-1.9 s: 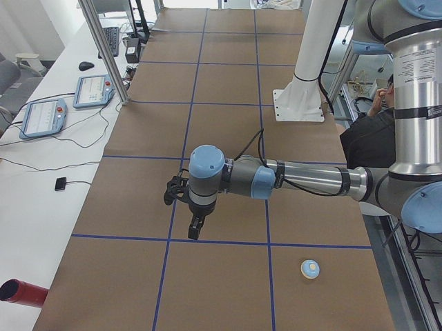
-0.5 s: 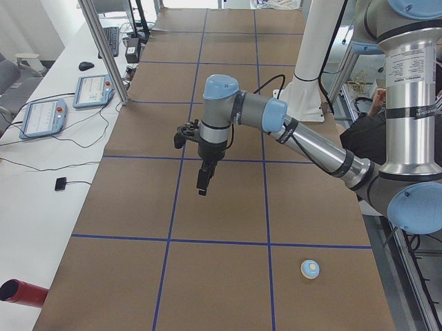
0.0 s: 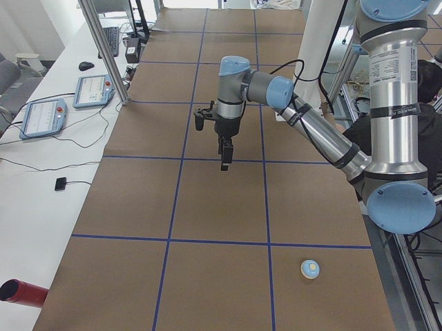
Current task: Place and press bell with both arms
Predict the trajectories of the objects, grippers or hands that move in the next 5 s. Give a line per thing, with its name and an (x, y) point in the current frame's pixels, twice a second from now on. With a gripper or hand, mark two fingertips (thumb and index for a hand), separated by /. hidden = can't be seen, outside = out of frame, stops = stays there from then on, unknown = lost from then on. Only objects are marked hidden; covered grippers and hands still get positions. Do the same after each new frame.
robot's left gripper: (224, 170)/(221, 155) (242, 168)/(231, 157) (266, 181)/(247, 175) (290, 196)/(267, 194) (307, 211)/(284, 209) (317, 227)/(294, 224) (320, 246)/(297, 242) (322, 256)/(298, 252) (322, 262)/(299, 258) (323, 267)/(299, 263) (323, 272)/(300, 268)

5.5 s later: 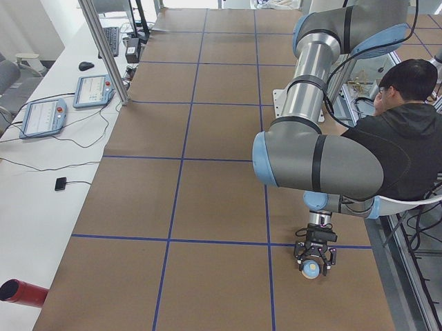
small blue bell: (310, 269) (314, 262) (319, 254) (329, 228) (337, 208) hidden hidden hidden hidden hidden (255, 116)
robot's left gripper: (323, 275)/(300, 270) (321, 277)/(305, 273) (327, 261)/(310, 258) (342, 229)/(324, 229) (346, 211)/(328, 211) (342, 198)/(325, 197) (339, 185)/(324, 183) (339, 171)/(325, 168) (322, 152)/(309, 149) (291, 137)/(281, 131) (253, 118)/(249, 111)

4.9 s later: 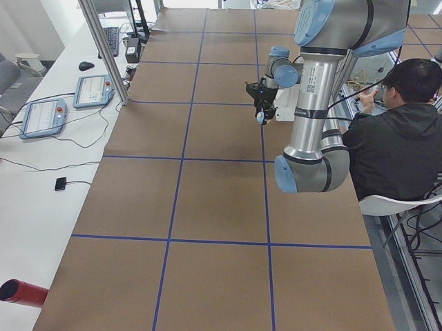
small blue bell: (261, 118) (241, 111) (221, 104) (201, 98) (196, 97) (193, 97) (192, 98) (192, 99) (192, 100) (193, 100) hidden
seated person's hand: (372, 97)/(376, 90) (372, 96)/(374, 90) (372, 96)/(371, 90) (373, 96)/(368, 90) (373, 95)/(369, 90) (374, 94)/(369, 89) (374, 93)/(369, 89) (372, 93)/(368, 89) (368, 94)/(364, 89) (363, 94)/(361, 90) (359, 98)/(357, 94)
robot's left gripper: (263, 125)/(257, 118) (232, 103)/(232, 97) (209, 100)/(213, 93) (198, 102)/(202, 95) (192, 100)/(196, 93) (189, 102)/(192, 95) (188, 103)/(192, 96) (188, 102)/(192, 95) (188, 102)/(193, 92) (178, 98)/(184, 87) (162, 109)/(169, 100)
robot's right gripper: (226, 3)/outside (225, 3)/outside (225, 3)/outside (224, 3)/outside (224, 3)/outside (224, 3)/outside (224, 3)/outside (225, 3)/outside (224, 3)/outside (221, 5)/(221, 0) (214, 10)/(212, 5)

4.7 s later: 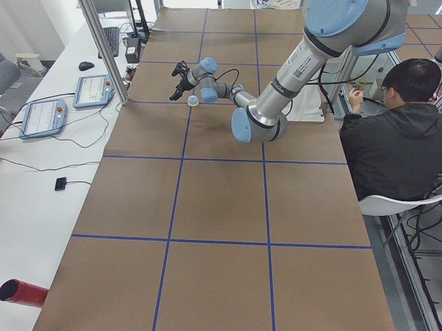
seated person's hand: (361, 94)/(360, 90) (357, 100)/(356, 97) (354, 106)/(353, 103) (354, 112)/(352, 108) (354, 114)/(352, 110) outside outside outside outside outside outside
robot's left gripper: (171, 100)/(177, 90) (159, 119)/(166, 109) (156, 140)/(164, 129) (152, 156)/(163, 145) (153, 169)/(166, 157) (158, 181)/(171, 167) (171, 196)/(182, 181) (175, 200)/(186, 184) stops
robot's right gripper: (220, 7)/(218, 2) (208, 15)/(206, 10) (199, 38)/(198, 31) (196, 61)/(197, 57) (195, 76)/(195, 76) (197, 86)/(197, 86) (195, 91)/(195, 91) (192, 94)/(192, 94) (192, 96)/(192, 96) stops

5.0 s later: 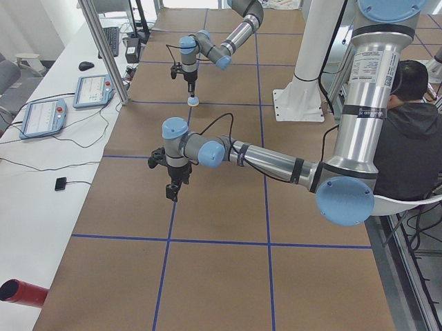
robot's left gripper: (175, 200)/(186, 185) (175, 200)/(186, 185) (175, 202)/(185, 185) (174, 221)/(187, 202) (178, 238)/(192, 217) (182, 241)/(195, 220) (184, 243)/(196, 221) (184, 244)/(196, 223) (191, 251)/(201, 227) (209, 259)/(214, 233) (209, 258)/(213, 231)
robot's right gripper: (194, 98)/(194, 98) (191, 96)/(191, 96) (187, 83)/(188, 80) (189, 60)/(189, 52) (199, 40)/(197, 33) (208, 23)/(206, 17) (218, 11)/(216, 5) (224, 11)/(222, 6) stops

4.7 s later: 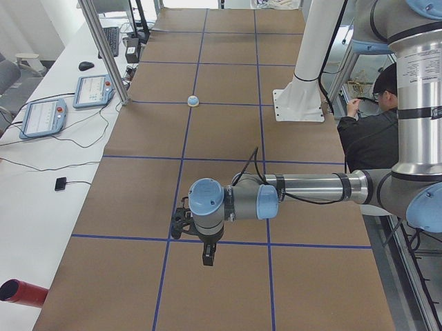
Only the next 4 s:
seated person's hand: (358, 103)/(359, 99) (357, 103)/(357, 100) (356, 104)/(354, 100) (356, 104)/(355, 99) (356, 104)/(355, 99) (356, 104)/(354, 99) (356, 104)/(355, 98) (356, 104)/(355, 98) (368, 104)/(366, 99)
robot's left gripper: (210, 259)/(215, 233) (206, 256)/(211, 230) (204, 255)/(210, 229) stops

